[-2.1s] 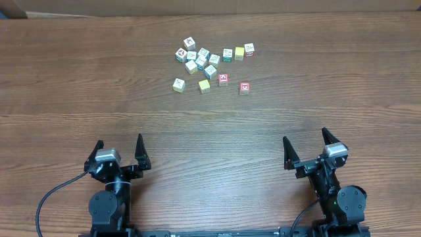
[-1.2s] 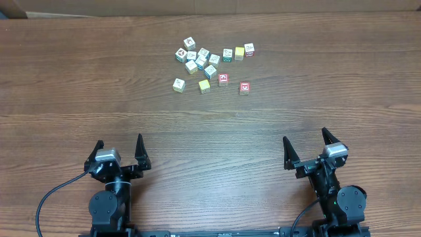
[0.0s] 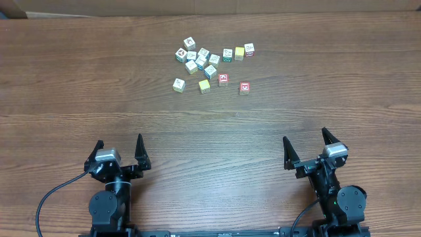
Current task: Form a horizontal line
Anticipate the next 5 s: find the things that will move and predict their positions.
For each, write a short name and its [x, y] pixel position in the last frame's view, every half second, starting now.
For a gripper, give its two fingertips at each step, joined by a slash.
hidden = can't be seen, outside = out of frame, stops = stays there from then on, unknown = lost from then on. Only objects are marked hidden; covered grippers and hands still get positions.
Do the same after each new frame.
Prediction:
robot's left gripper: [103, 142]/[138, 136] [103, 142]/[138, 136] [101, 141]/[136, 135] [71, 132]/[118, 132] [51, 130]/[107, 133] [86, 94]/[132, 92] [124, 90]/[158, 81] [156, 88]/[156, 88] [170, 93]/[176, 92] [170, 85]/[176, 84] [170, 71]/[179, 70]

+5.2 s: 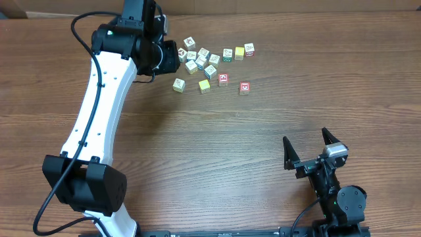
robot's left gripper: [171, 64]/[176, 63] [162, 62]/[174, 60] [164, 72]/[179, 72] [166, 75]/[180, 76] [167, 79]/[184, 80] [173, 79]/[189, 82] [173, 80]/[189, 84] [171, 79]/[195, 85] [175, 80]/[189, 84] [174, 83]/[187, 86] [175, 82]/[184, 84]

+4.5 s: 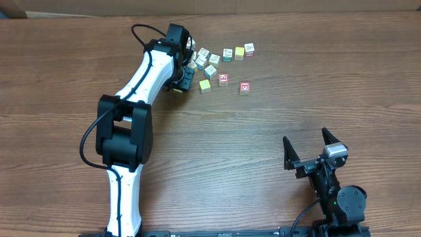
robot's left gripper: [174, 83]/[187, 86] [175, 82]/[184, 84] [174, 83]/[184, 85] [174, 85]/[183, 86] [174, 84]/[184, 85] [175, 85]/[183, 85] [177, 85]/[181, 85] [167, 77]/[172, 77] [180, 83]/[185, 83] [196, 97]/[202, 97] [200, 101]/[205, 100]

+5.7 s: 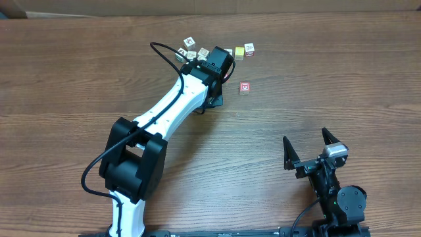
robot's left gripper: [200, 101]/[205, 100] [200, 104]/[205, 104] [200, 104]/[206, 104] [200, 105]/[206, 105] [199, 107]/[205, 107] [197, 109]/[205, 108] [197, 110]/[205, 109] [197, 112]/[205, 111] [194, 113]/[207, 111] [197, 112]/[205, 111] [198, 112]/[205, 111]

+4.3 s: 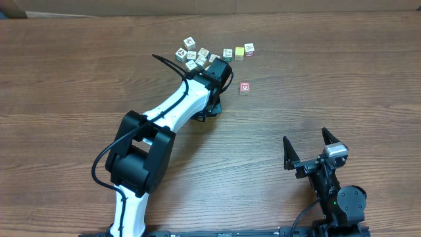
robot's left gripper: [197, 112]/[205, 111] [198, 112]/[205, 111] [198, 112]/[205, 111] [197, 112]/[206, 111] [192, 113]/[211, 111] [195, 91]/[216, 87] [196, 79]/[216, 73] [196, 81]/[215, 76] [195, 80]/[212, 76] [197, 84]/[210, 81] [198, 85]/[208, 82]

